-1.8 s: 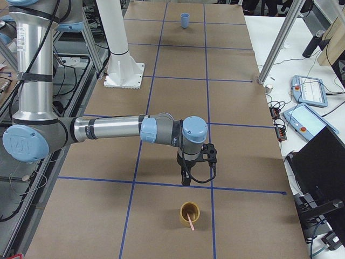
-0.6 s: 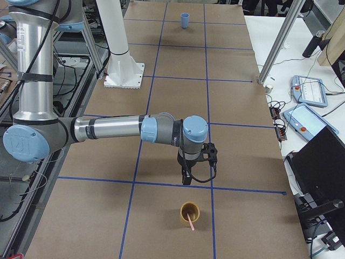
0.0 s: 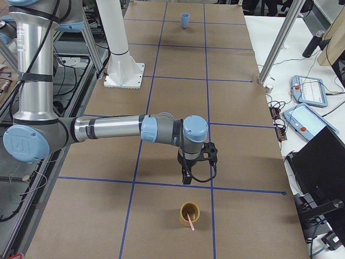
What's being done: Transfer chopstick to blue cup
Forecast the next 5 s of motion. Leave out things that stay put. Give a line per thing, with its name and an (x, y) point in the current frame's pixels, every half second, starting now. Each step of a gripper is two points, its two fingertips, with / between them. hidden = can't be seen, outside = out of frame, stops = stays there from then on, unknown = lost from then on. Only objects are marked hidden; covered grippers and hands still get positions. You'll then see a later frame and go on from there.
blue cup: (185, 20) (185, 20) (185, 20) (185, 20) (185, 20) (185, 20) (185, 20) (194, 22) (203, 24) (208, 41) (208, 61)
robot's left gripper: outside outside/(193, 2) (187, 1)/(186, 5) (185, 7)/(185, 11) (185, 12)/(185, 16) (185, 15)/(184, 19) (184, 18)/(184, 20) (186, 16)/(186, 16) (202, 14)/(202, 14) (204, 37)/(205, 37) (204, 63)/(204, 63)
robot's right gripper: (183, 162)/(185, 181) (184, 161)/(185, 181) (184, 161)/(185, 180) (183, 161)/(185, 181) (183, 161)/(185, 180) (183, 161)/(185, 180) (183, 161)/(185, 180) (184, 159)/(186, 178) (184, 155)/(187, 174) stops

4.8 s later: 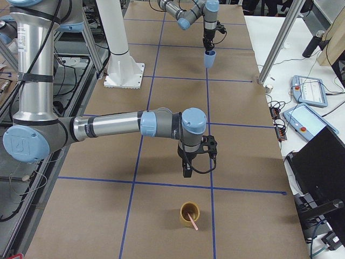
blue cup: (210, 59) (206, 65) (203, 71) stops
robot's left gripper: (206, 55)/(206, 55) (201, 67)/(201, 67) (199, 68)/(199, 68) (198, 68)/(198, 69) (196, 59)/(200, 64) (201, 48)/(205, 53) (202, 46)/(206, 51) (203, 46)/(207, 51) (205, 43)/(209, 48) stops
robot's right gripper: (184, 156)/(186, 175) (184, 153)/(185, 172) (183, 152)/(184, 171) (184, 150)/(184, 169) (185, 151)/(185, 170) (182, 167)/(185, 186) (180, 186)/(177, 207) (193, 197)/(185, 219) (201, 210)/(191, 231) (200, 214)/(189, 235) (198, 220)/(190, 234)

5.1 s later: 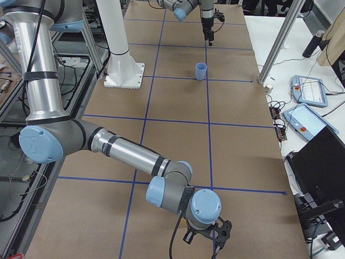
pink chopstick: hidden hidden hidden hidden hidden hidden (188, 219) (190, 219) (195, 219) (203, 220) (216, 196)
yellow cup: (190, 214) (190, 214) (190, 214) (189, 214) (189, 215) (186, 215) (183, 216) stops
robot's right gripper: (197, 221)/(190, 234) (198, 225)/(192, 236) (197, 227)/(193, 235) (198, 225)/(194, 233) (198, 223)/(194, 230) (198, 224)/(194, 230) (199, 224)/(198, 226) (203, 221)/(202, 223) (209, 220)/(208, 222) (215, 221)/(214, 223) (241, 209)/(240, 212)

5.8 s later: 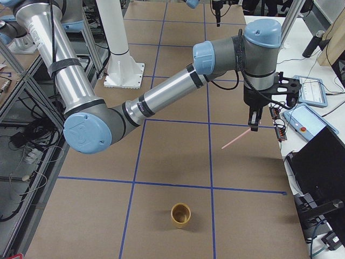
pink chopstick: (237, 138) (225, 109) (212, 79) (207, 66) (206, 59) (207, 57) (209, 59) (207, 62) (206, 65) stops
robot's left gripper: (216, 23)/(217, 29) (214, 3)/(213, 10) outside/(206, 2) outside/(202, 3) stops
robot's right gripper: (256, 131)/(255, 133) (239, 94)/(239, 96) (225, 68)/(225, 69) (215, 58)/(215, 59) (217, 52)/(216, 53) (218, 49)/(217, 49) (218, 51)/(218, 52) (215, 53)/(215, 54) (212, 57)/(212, 58) (211, 57)/(211, 61) (211, 52)/(210, 62)

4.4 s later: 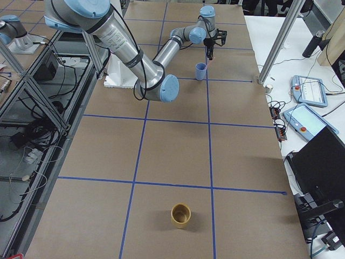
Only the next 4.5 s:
robot's left gripper: outside/(202, 4) outside/(202, 5) outside/(202, 4) outside/(202, 5) outside/(199, 5) outside/(198, 5) (200, 0)/(197, 5) outside/(196, 1) stops
robot's right gripper: (211, 59)/(211, 60) (212, 52)/(210, 61) (210, 60)/(210, 70) (208, 92)/(210, 105) (200, 129)/(203, 146) (192, 152)/(193, 171) (189, 167)/(191, 186) (189, 169)/(190, 188) (189, 166)/(189, 185) (188, 166)/(189, 185)

